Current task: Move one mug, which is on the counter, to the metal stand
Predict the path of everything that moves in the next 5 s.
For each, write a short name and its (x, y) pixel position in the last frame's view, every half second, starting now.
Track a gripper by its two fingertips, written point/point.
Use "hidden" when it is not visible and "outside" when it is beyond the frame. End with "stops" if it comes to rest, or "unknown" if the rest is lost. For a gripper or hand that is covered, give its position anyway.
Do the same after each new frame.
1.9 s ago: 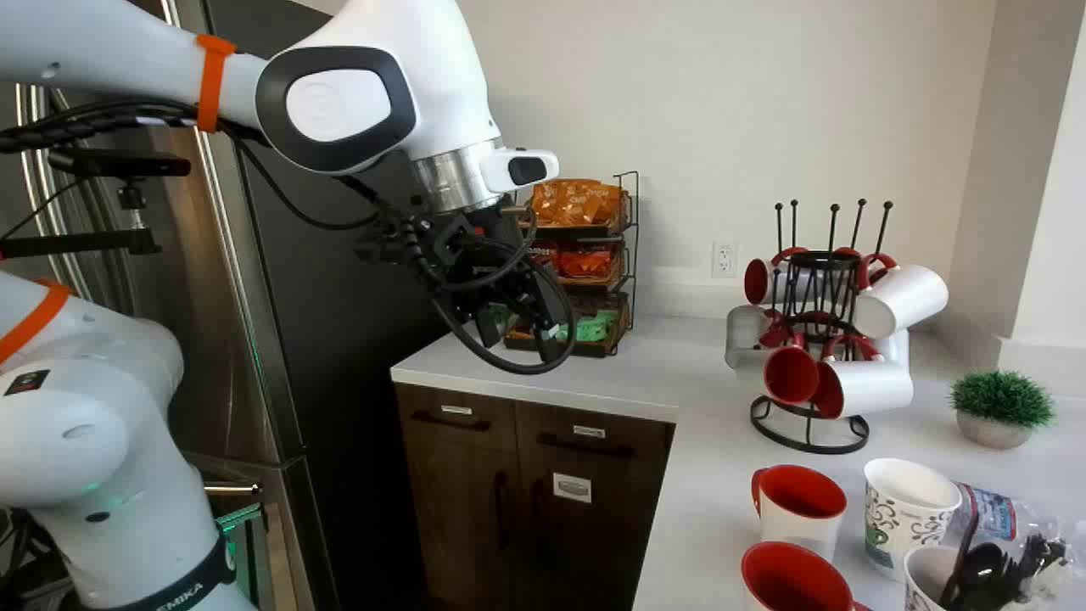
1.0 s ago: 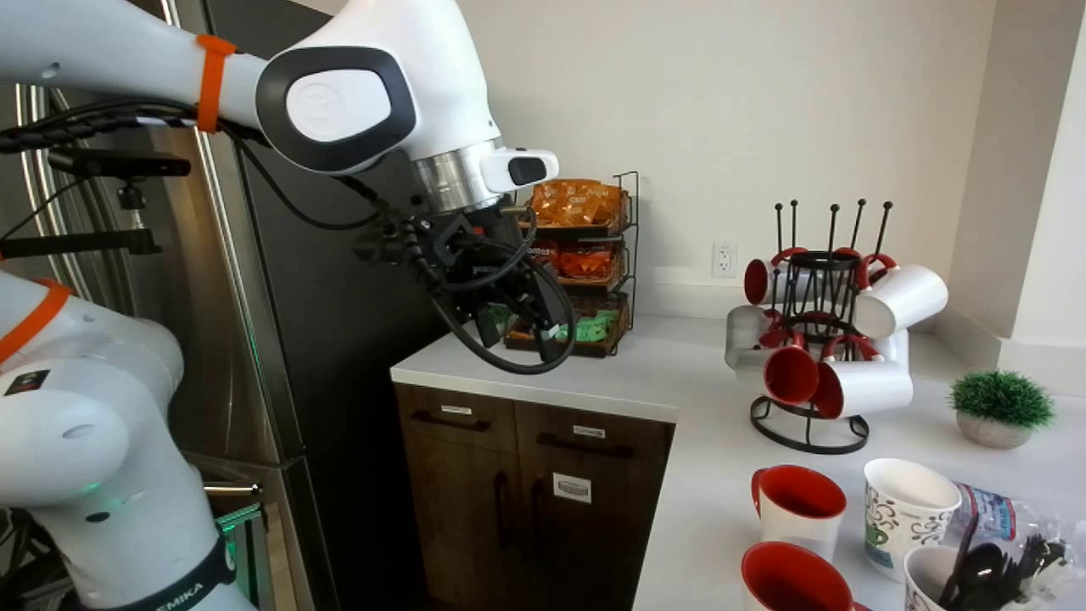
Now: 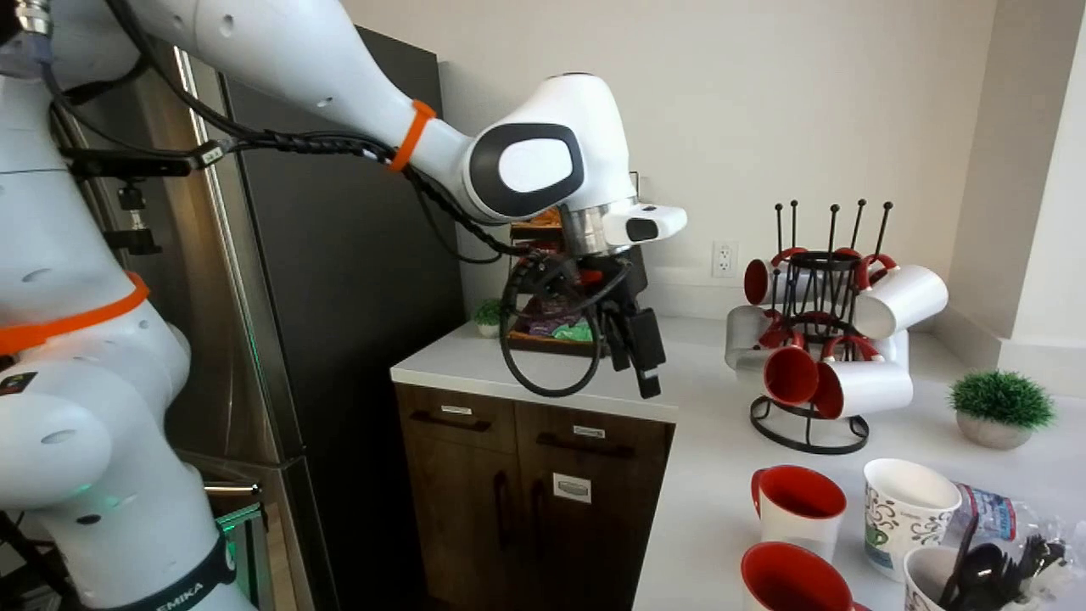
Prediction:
white mug with red interior: (798, 513) (798, 513) (798, 513) (798, 513) (798, 513) (798, 513) (798, 513) (798, 513) (798, 513) (784, 506) (697, 463)
gripper: (651, 394)/(622, 370) (685, 447)/(672, 410) (688, 449)/(681, 411) (692, 451)/(711, 417) (718, 476)/(761, 447) (726, 485)/(774, 458) (730, 503)/(786, 479) (725, 520)/(781, 504) (746, 521)/(771, 515) (771, 518)/(777, 516) (691, 468)/(698, 467)

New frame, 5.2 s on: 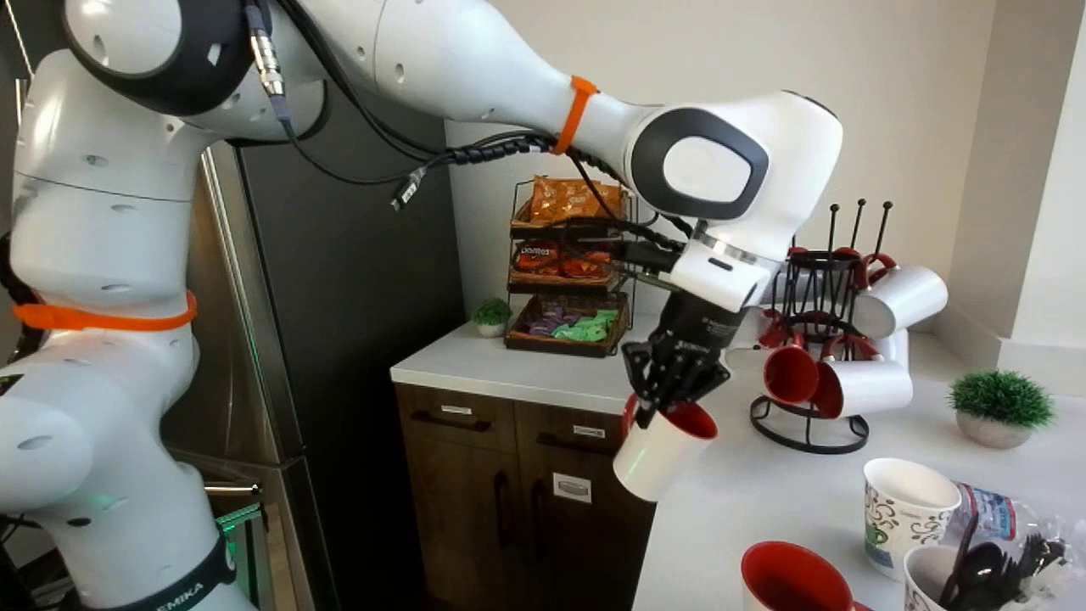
white mug with red interior: (662, 446) (642, 388) (623, 329) (641, 304) (658, 257) (696, 243) (699, 242) (701, 231) (711, 211) (732, 214) (745, 225)
gripper: (643, 429)/(650, 430) (607, 300)/(613, 303) (608, 305)/(614, 308) (624, 285)/(629, 288) (642, 231)/(646, 234) (689, 220)/(693, 224) (689, 221)/(692, 226) (693, 210)/(696, 215) (702, 186)/(705, 191) (734, 195)/(736, 201) (741, 204)/(743, 209)

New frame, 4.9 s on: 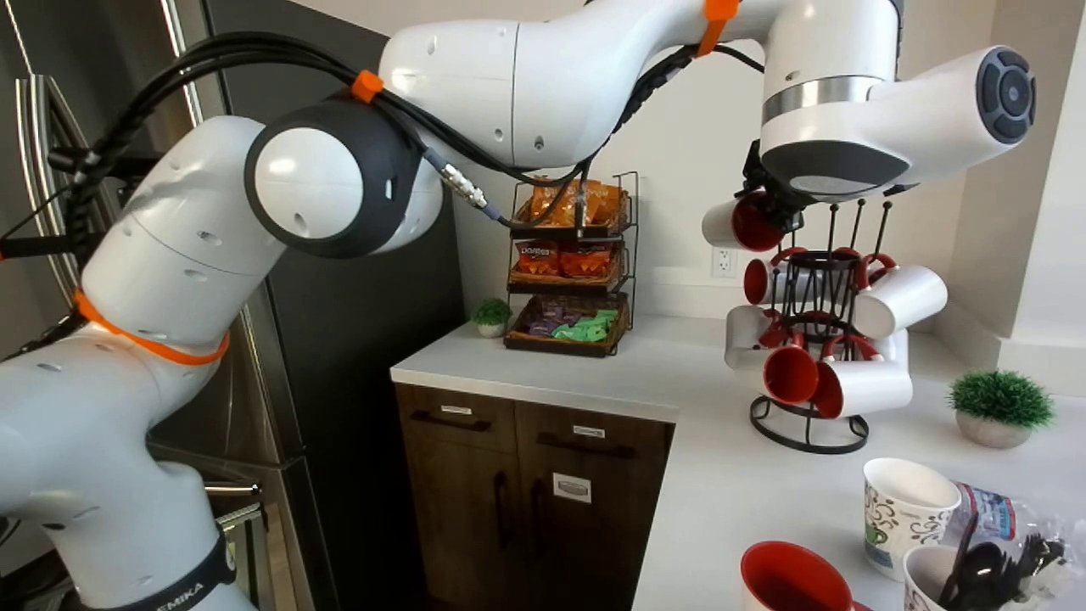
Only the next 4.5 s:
white mug with red interior: (743, 222) (750, 232) (750, 243) (739, 246) (732, 235) (725, 205) (738, 199) (749, 199) (754, 210) (757, 216)
gripper: (740, 201)/(742, 207) (745, 211)/(747, 217) (745, 222)/(747, 228) (733, 226)/(735, 231) (729, 214)/(731, 220) (722, 182)/(724, 188) (733, 172)/(735, 178) (747, 177)/(749, 183) (752, 187)/(754, 193) (758, 200)/(760, 205)

